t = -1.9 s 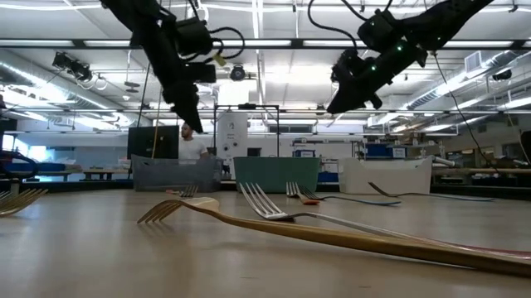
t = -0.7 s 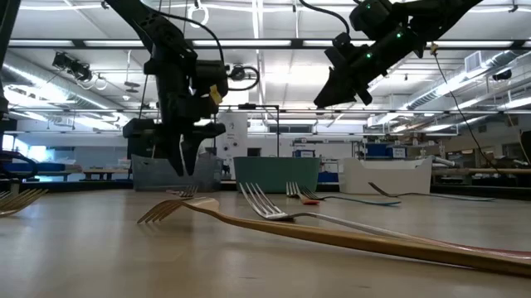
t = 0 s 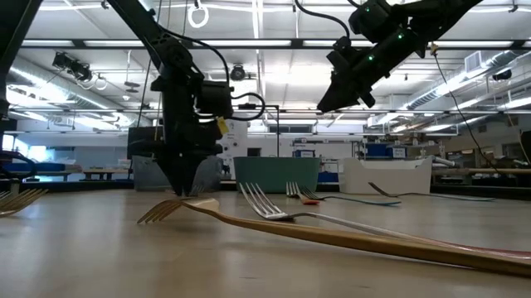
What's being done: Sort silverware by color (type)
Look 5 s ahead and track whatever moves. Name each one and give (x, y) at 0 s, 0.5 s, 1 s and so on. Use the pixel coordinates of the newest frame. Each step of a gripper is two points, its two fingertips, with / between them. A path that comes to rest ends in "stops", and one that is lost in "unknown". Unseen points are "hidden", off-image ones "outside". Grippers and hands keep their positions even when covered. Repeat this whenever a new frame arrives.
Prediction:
silver fork with pink handle: (183, 192) (174, 194) (236, 132) hidden hidden hidden hidden hidden hidden hidden hidden
robot's left gripper: (185, 195)/(178, 196) (182, 193)/(182, 193) (237, 136)/(237, 136) (282, 97)/(282, 97) (278, 145)/(279, 145) (249, 110)/(250, 108) (196, 70)/(196, 65) (166, 88)/(165, 82) (187, 80)/(187, 75) (193, 77)/(193, 72) (198, 73)/(198, 67)
robot's right gripper: (318, 108)/(321, 111) (319, 109)/(323, 111) (320, 110)/(324, 112) (325, 110)/(329, 111) (330, 112)/(334, 113) (326, 112)/(330, 114) (321, 111)/(324, 114) (355, 112)/(359, 118) outside outside outside

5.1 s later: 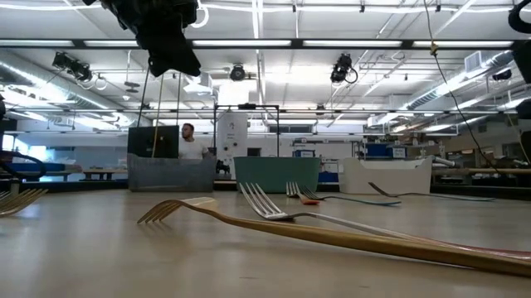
gold fork: hidden hidden hidden (492, 196) (332, 88) (302, 69) (283, 61) (280, 72) (264, 85) (229, 102) (193, 119)
robot's left gripper: (198, 73)/(198, 67) (198, 76)/(199, 70) (199, 77)/(200, 72) (202, 75)/(203, 69) (238, 43)/(240, 37) (256, 37)/(258, 30) (271, 45)/(273, 36) (269, 60)/(272, 52) (269, 60)/(271, 52) (264, 64)/(264, 63) (224, 90)/(224, 89)
robot's right gripper: outside outside outside outside (334, 97)/(335, 97) (283, 57)/(283, 57) (282, 68)/(283, 68) (280, 78)/(281, 78) (269, 86)/(270, 86) (267, 79)/(269, 82) (280, 91)/(284, 94)

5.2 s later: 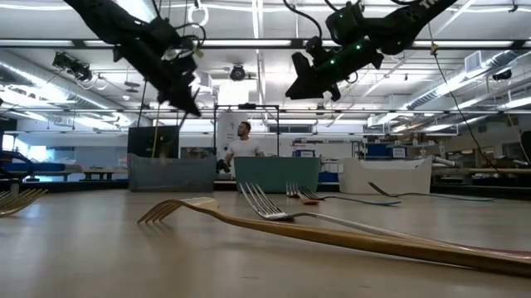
gold fork: (179, 126) (168, 144) (173, 161) (177, 171) stops
silver fork with blue handle: (349, 199) (349, 199) (349, 199) (349, 199) (349, 199) (349, 199) (349, 199) (349, 199) (349, 199) (350, 185) (352, 149)
robot's left gripper: (200, 114)/(201, 114) (182, 135)/(182, 136) (190, 117)/(193, 118) (189, 103)/(193, 104) (188, 110)/(192, 109) (198, 34)/(201, 27) (174, 8)/outside outside outside stops
robot's right gripper: (286, 95)/(291, 97) (300, 101)/(304, 104) (300, 102)/(304, 104) (300, 102)/(304, 104) (300, 113)/(304, 116) (320, 123)/(323, 126) (325, 126)/(330, 129) (334, 154)/(340, 157) (331, 182)/(337, 183) (337, 201)/(343, 201) (349, 206)/(349, 206)

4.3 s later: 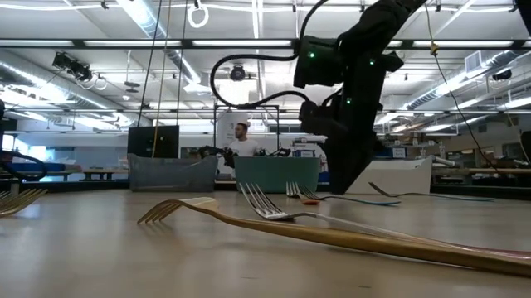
silver fork with blue handle: (349, 199) (351, 163) (352, 128) (356, 116) (370, 146) hidden hidden hidden hidden hidden hidden
robot's left gripper: outside outside outside outside (176, 8)/(179, 3) (170, 22)/(175, 19) (169, 29)/(174, 26) (172, 28)/(176, 24) (161, 29)/(164, 25) (141, 19)/(143, 13) (128, 29)/(129, 22)
robot's right gripper: (334, 194)/(340, 195) (347, 210)/(350, 209) (345, 163)/(345, 163) (344, 101)/(344, 101) (361, 146)/(361, 146) (380, 167)/(381, 165) (378, 155)/(379, 152) (326, 117)/(330, 118) (305, 105)/(309, 108) (293, 95)/(298, 100) (278, 76)/(283, 82)

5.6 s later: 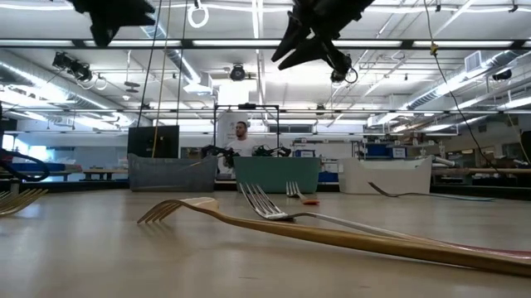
robot's left gripper: (154, 23)/(154, 13) (163, 7)/outside (163, 7)/outside (163, 8)/outside (167, 15)/(166, 4) (170, 10)/outside stops
robot's right gripper: (274, 62)/(279, 69) (295, 81)/(302, 87) (295, 77)/(302, 83) (290, 77)/(298, 84) (259, 108)/(266, 115) (263, 118)/(270, 124) (265, 121)/(273, 127) (271, 124)/(279, 130) (266, 121)/(276, 129) (257, 114)/(267, 122) (255, 112)/(265, 120)

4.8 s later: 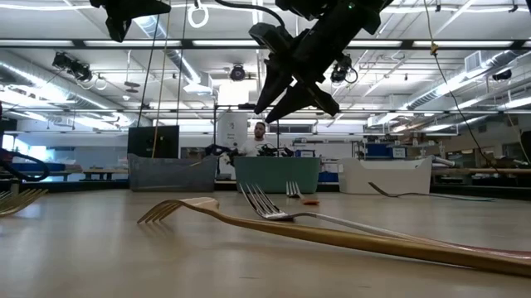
silver fork with red handle: (301, 195) (301, 195) (301, 195) (301, 195) (301, 195) (301, 195) (301, 195) (301, 195) (293, 155) (285, 114) (277, 71)
robot's left gripper: (170, 9)/outside (170, 9)/outside outside outside outside outside outside outside outside outside outside
robot's right gripper: (257, 113)/(267, 122) (233, 85)/(241, 97) (212, 44)/(218, 59) (215, 50)/(221, 65) (220, 58)/(225, 72) (239, 129)/(248, 139) (288, 173)/(299, 178) (294, 192)/(306, 194) (304, 202)/(311, 202) (294, 166)/(294, 167) (274, 67)/(274, 68)

